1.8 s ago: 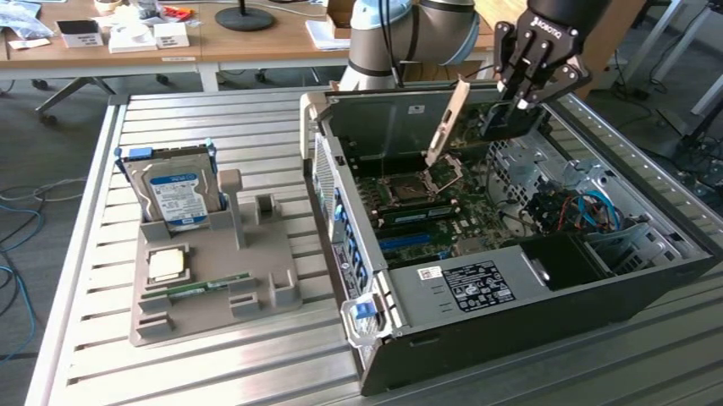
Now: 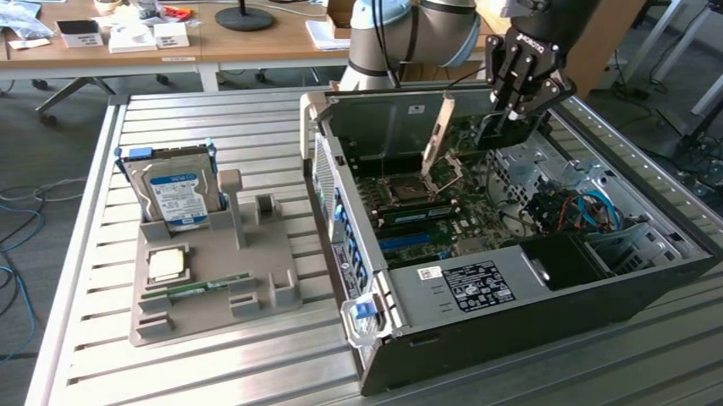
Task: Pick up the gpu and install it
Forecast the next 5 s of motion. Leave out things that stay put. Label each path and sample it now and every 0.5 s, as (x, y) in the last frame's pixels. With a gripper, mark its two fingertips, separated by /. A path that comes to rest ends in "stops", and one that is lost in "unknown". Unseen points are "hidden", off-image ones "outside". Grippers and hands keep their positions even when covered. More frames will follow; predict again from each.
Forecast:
graphics card with metal bracket: (476, 132) (474, 136) (472, 139) (470, 143) (468, 145) (466, 147) stops
gripper: (496, 119)/(503, 127) (492, 123)/(499, 131) (488, 127)/(496, 135) (488, 130)/(495, 138) (488, 133)/(495, 141) (487, 136)/(494, 144) (485, 136)/(492, 144) stops

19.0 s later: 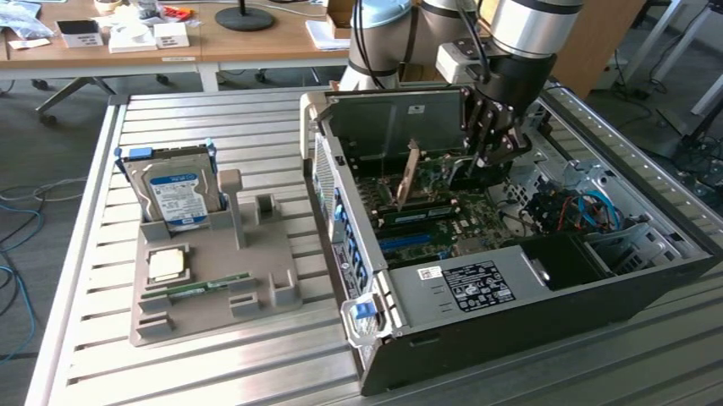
graphics card with metal bracket: (451, 174) (451, 174) (451, 175) (450, 177) (449, 179) (449, 180) (448, 182) (448, 183) (447, 185) stops
gripper: (470, 163)/(475, 172) (469, 164)/(475, 172) (469, 164)/(475, 172) (469, 165)/(474, 173) (467, 168)/(473, 176) (466, 170)/(472, 178) (466, 170)/(471, 179) (465, 172)/(471, 180) (463, 176)/(468, 184) stops

